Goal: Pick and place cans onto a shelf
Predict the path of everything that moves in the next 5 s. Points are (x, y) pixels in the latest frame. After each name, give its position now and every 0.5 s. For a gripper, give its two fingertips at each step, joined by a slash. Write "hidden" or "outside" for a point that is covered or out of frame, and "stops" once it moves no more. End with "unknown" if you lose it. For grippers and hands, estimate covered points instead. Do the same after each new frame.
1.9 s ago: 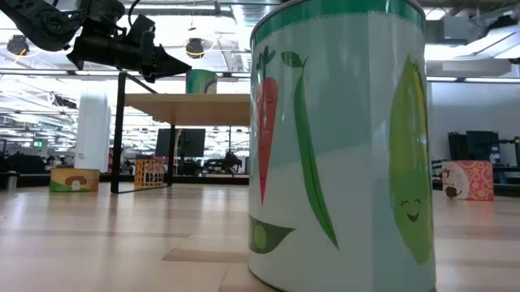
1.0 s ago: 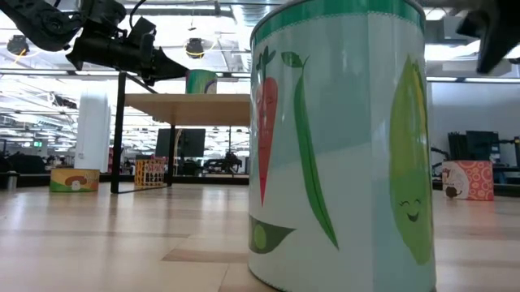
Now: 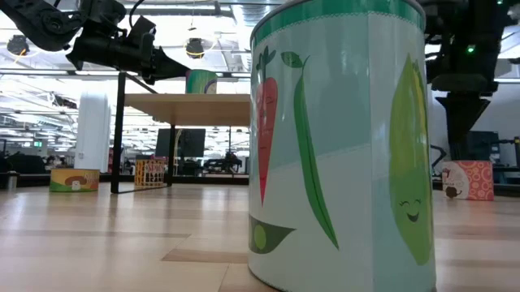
pink patterned can: (467, 180) (470, 180) (472, 180) (474, 180) (455, 68) (443, 0) hidden hidden hidden hidden hidden
robot's right gripper: (456, 149)/(460, 146) (461, 163)/(465, 160) (466, 172)/(470, 170) (469, 171)/(469, 171) (489, 86)/(489, 87) outside (288, 56)/(288, 56) (283, 83)/(283, 83) (285, 89)/(284, 89) (286, 89)/(282, 90) (290, 33)/(289, 33)

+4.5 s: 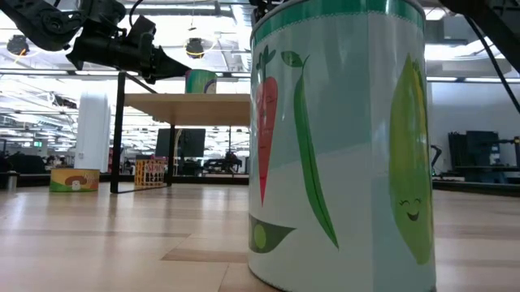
robot's left gripper: (191, 71)/(191, 71) (191, 70)/(191, 70) (174, 38)/(174, 38) (123, 23)/(123, 23) (91, 93)/(91, 93) (61, 111)/(61, 111) (53, 130)/(52, 130) (48, 140)/(42, 144) (69, 149)/(63, 157) (83, 155)/(75, 166) (74, 173)/(65, 184)
robot's right gripper: (286, 89)/(282, 90) (290, 33)/(289, 33) (319, 24)/(319, 24) (363, 15)/(363, 15) (363, 25)/(363, 26) stops

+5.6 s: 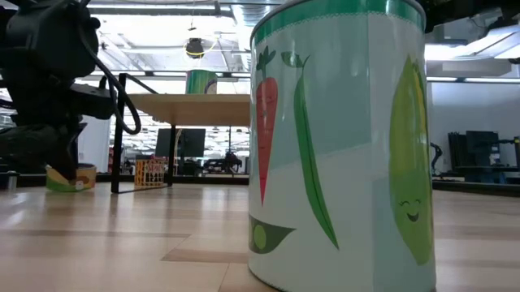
short yellow and green mushroom can: (71, 178) (13, 170) (146, 31) (233, 66) (240, 99) (246, 101) hidden hidden hidden hidden hidden
robot's left gripper: (72, 177)/(72, 178) outside (141, 4)/(140, 4) (235, 55)/(235, 55) (244, 94)/(244, 94) (249, 97)/(249, 96) (247, 101)/(247, 100) (252, 70)/(251, 67) (180, 44)/(180, 43) (125, 107)/(125, 107) (136, 134)/(136, 134)
robot's right gripper: (364, 26)/(363, 26) (364, 26)/(363, 26) (364, 25)/(363, 25) (364, 27)/(364, 27) (364, 27)/(364, 27) (364, 27)/(364, 27) (365, 30)/(365, 31) (366, 32)/(366, 32) (375, 15)/(374, 16) (373, 8)/(372, 8) (375, 11)/(374, 12)

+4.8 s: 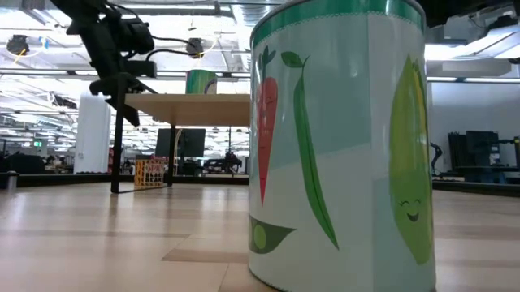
orange spicy beans can: (149, 173) (149, 173) (151, 165) (152, 157) (154, 148) (147, 62) (208, 17) (263, 47) hidden hidden hidden
robot's left gripper: (138, 126)/(138, 126) (138, 148)/(135, 150) (145, 155)/(140, 158) (146, 165)/(142, 169) (150, 140)/(150, 140) (143, 55)/(143, 55) (197, 6)/(197, 6) (258, 38)/(258, 37) (274, 71)/(274, 71) (281, 71)/(281, 70) (283, 70)/(283, 69)

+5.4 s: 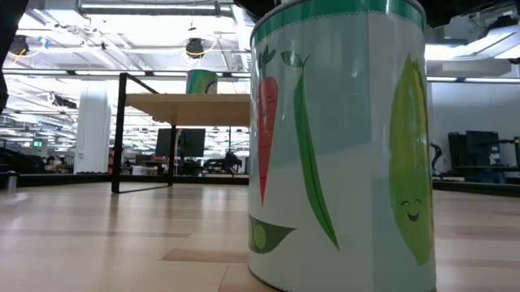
robot's left gripper: (283, 33)/(282, 32) (250, 14)/(250, 14) (209, 19)/(209, 18) (198, 54)/(198, 54) (190, 78)/(190, 78) (189, 81)/(189, 81) (188, 85)/(188, 85) stops
robot's right gripper: (376, 15)/(376, 16) (368, 34)/(368, 35) (356, 34)/(356, 34) (316, 76)/(316, 76) (284, 109)/(285, 109) (270, 133)/(273, 136) (268, 145)/(274, 149) (266, 148)/(271, 152) (267, 151)/(270, 153) (268, 152)/(268, 152) (272, 151)/(272, 151)

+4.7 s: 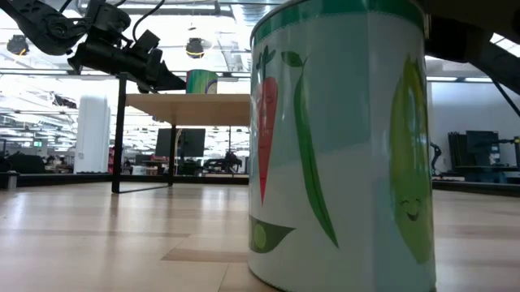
robot's left gripper: (188, 87)/(188, 87) (188, 87)/(188, 87) (188, 87)/(188, 87) (188, 89)/(188, 89) (188, 89)/(188, 89) (187, 91)/(187, 91) (190, 91)/(190, 90) (191, 89)/(191, 89) (191, 90)/(191, 90) (190, 87)/(190, 87) (179, 70)/(179, 70)
robot's right gripper: (269, 152)/(269, 152) (272, 145)/(272, 145) (280, 123)/(280, 123) (306, 78)/(306, 78) (318, 24)/(318, 24) (326, 2)/(326, 2) (348, 37)/(348, 37) (350, 50)/(350, 50) (344, 61)/(346, 63) (338, 48)/(345, 54) (382, 35)/(381, 36)

